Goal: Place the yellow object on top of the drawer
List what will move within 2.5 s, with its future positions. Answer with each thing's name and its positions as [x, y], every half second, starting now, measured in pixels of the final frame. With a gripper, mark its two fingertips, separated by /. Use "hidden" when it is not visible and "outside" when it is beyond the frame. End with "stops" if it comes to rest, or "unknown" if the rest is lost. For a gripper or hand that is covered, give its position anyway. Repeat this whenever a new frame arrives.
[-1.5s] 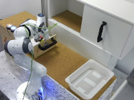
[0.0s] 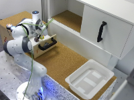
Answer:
gripper: [42, 36]/[41, 34] [40, 27]/[38, 26] [35, 22]/[33, 21] [33, 21]/[31, 22] [33, 23]/[31, 23] [35, 19]/[29, 21]

